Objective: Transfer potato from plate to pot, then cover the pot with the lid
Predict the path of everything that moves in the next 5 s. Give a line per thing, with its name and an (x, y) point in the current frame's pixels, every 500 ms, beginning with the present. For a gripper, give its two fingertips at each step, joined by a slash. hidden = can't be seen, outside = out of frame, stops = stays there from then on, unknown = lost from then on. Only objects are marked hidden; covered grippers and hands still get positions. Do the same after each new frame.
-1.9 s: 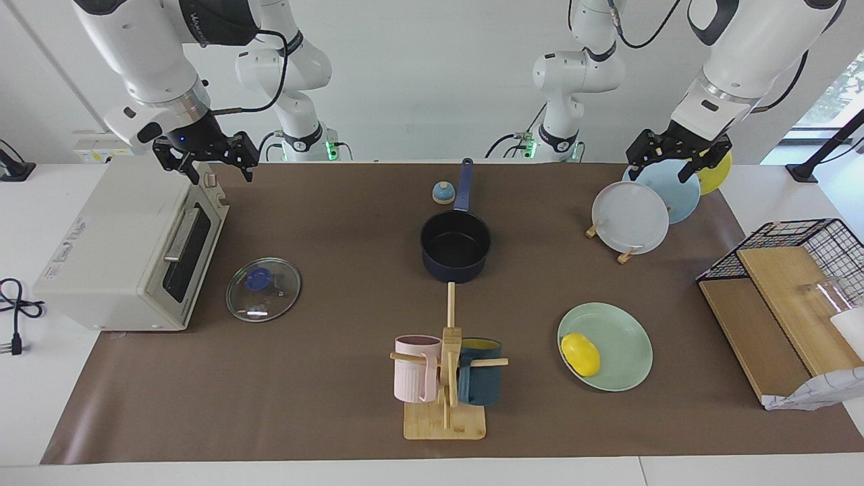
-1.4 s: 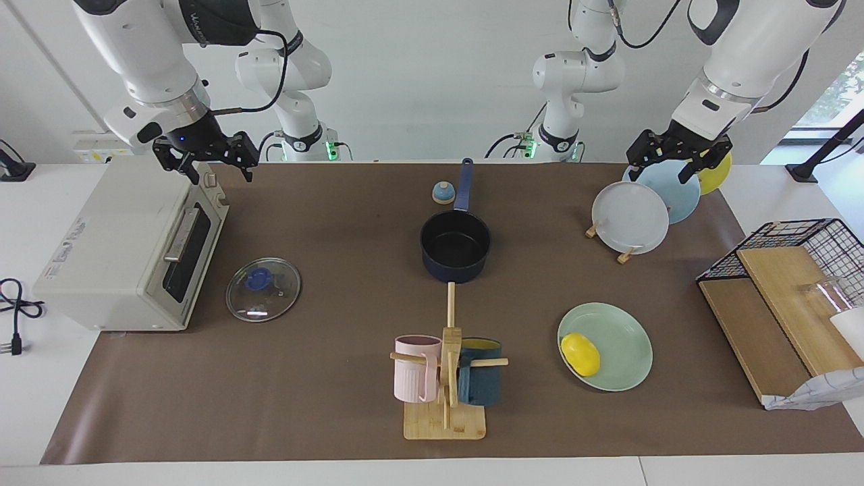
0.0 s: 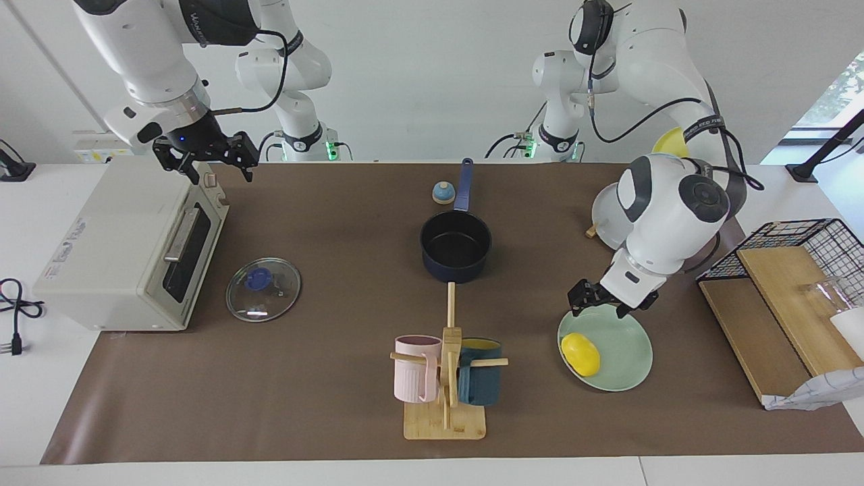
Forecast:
yellow potato: (581, 354) (581, 354) (582, 356) (582, 356) (582, 356) (582, 357) (583, 357) (583, 358) (594, 338) (587, 276) (505, 232)
robot's left gripper: (574, 322)/(615, 322) (568, 343)/(605, 338) (568, 347)/(602, 337) (568, 352)/(600, 340) (565, 355)/(596, 341) (565, 355)/(595, 342) (569, 357)/(597, 344) (571, 359)/(592, 350) (591, 349)/(612, 340) (558, 255)/(582, 247) (461, 226)/(484, 222)

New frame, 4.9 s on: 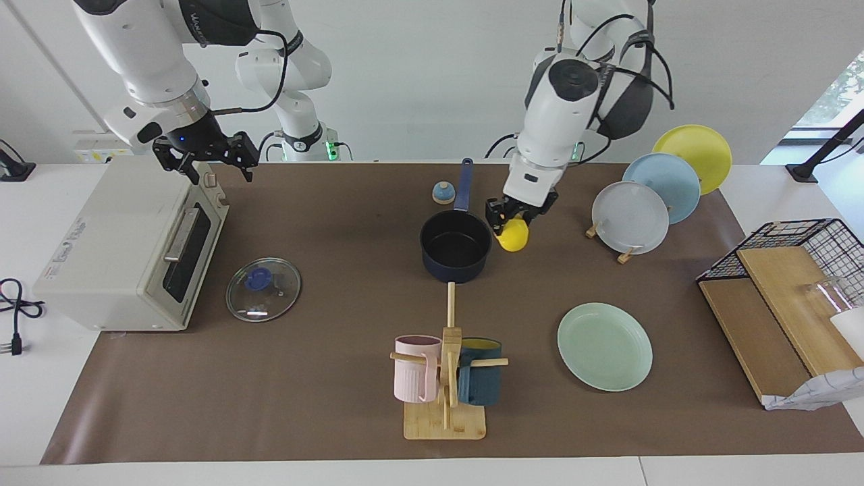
yellow potato: (512, 232) (485, 230) (459, 227) (452, 234) (451, 239) (456, 242) (467, 243) stops
robot's left gripper: (473, 228)/(496, 223) (448, 228)/(470, 224) (442, 228)/(463, 225) (439, 235)/(461, 232) (438, 239)/(460, 237) (439, 238)/(472, 236) (504, 235)/(543, 232) (599, 208)/(642, 207) (610, 185)/(653, 183) (630, 178)/(674, 175) (626, 180)/(670, 177)
robot's right gripper: (199, 181)/(248, 178) (199, 181)/(248, 178) (199, 181)/(248, 178) (199, 181)/(248, 178) (199, 181)/(248, 178) (198, 181)/(247, 179) (199, 181)/(248, 179) (222, 228)/(268, 222) (241, 283)/(282, 271) stops

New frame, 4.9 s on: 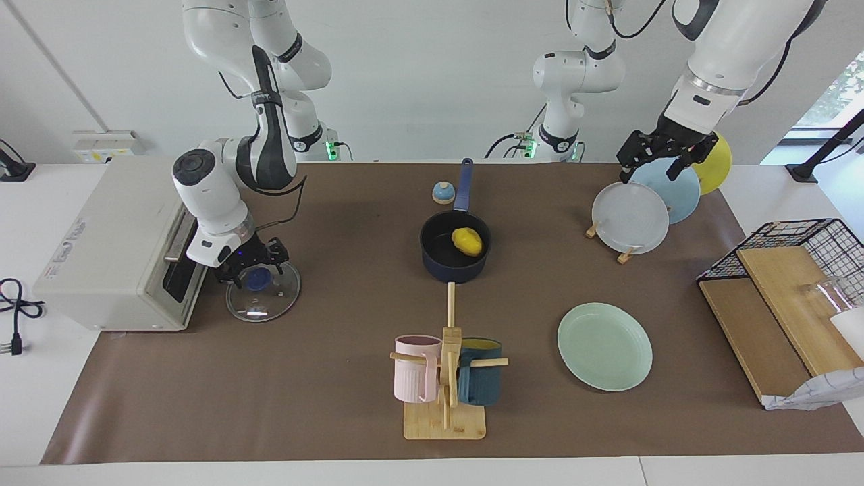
glass lid with blue knob: (263, 289) (263, 289) (263, 289) (260, 288) (273, 280) (349, 251) (428, 224) (454, 220) (456, 230) stops
robot's right gripper: (241, 285)/(279, 272) (240, 288)/(278, 276) (244, 289)/(275, 278) (250, 287)/(271, 280) (256, 280)/(279, 273) (343, 245)/(367, 241) (420, 214)/(443, 213) (447, 217)/(468, 216) (450, 226)/(471, 224) stops

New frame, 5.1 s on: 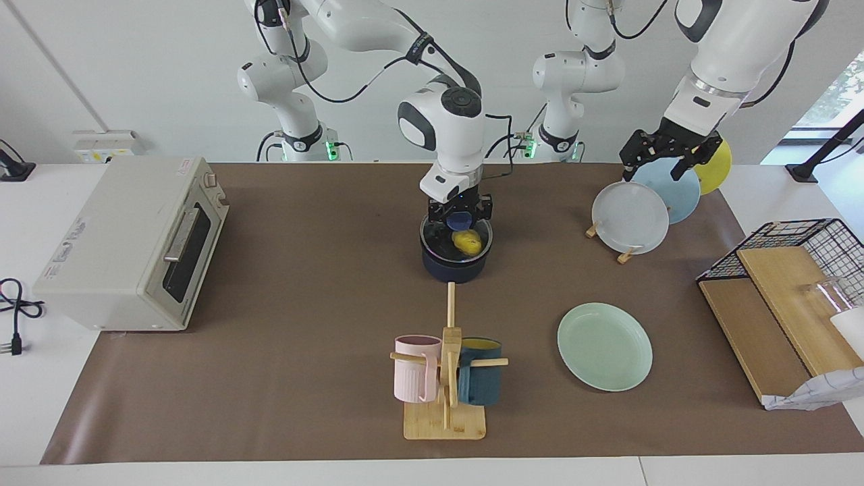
robot's right gripper: (449, 231)/(470, 230) (449, 234)/(471, 233) (448, 234)/(471, 233) (448, 236)/(468, 235) (447, 236)/(468, 235) (427, 233)/(466, 232) (366, 218)/(411, 219) (249, 193)/(299, 190) (215, 188)/(264, 186) (195, 185)/(244, 184) (188, 184)/(236, 183)

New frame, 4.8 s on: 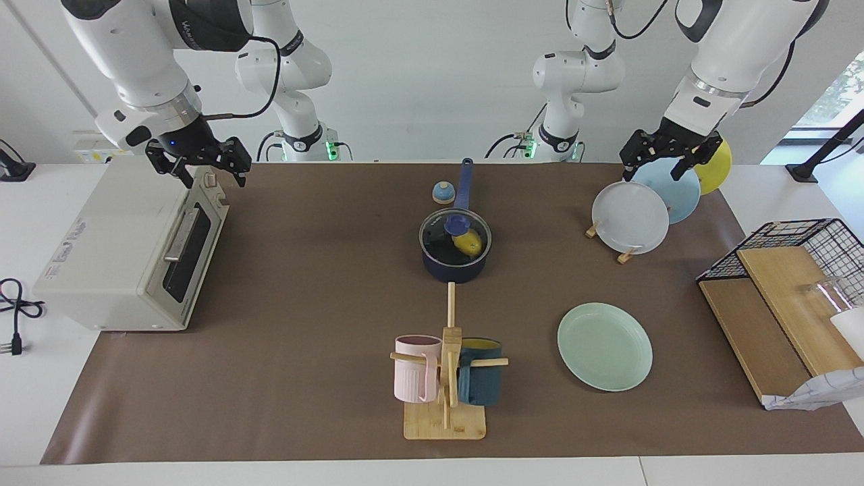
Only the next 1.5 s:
robot's right gripper: (183, 184)/(231, 183) (197, 183)/(246, 181) stops

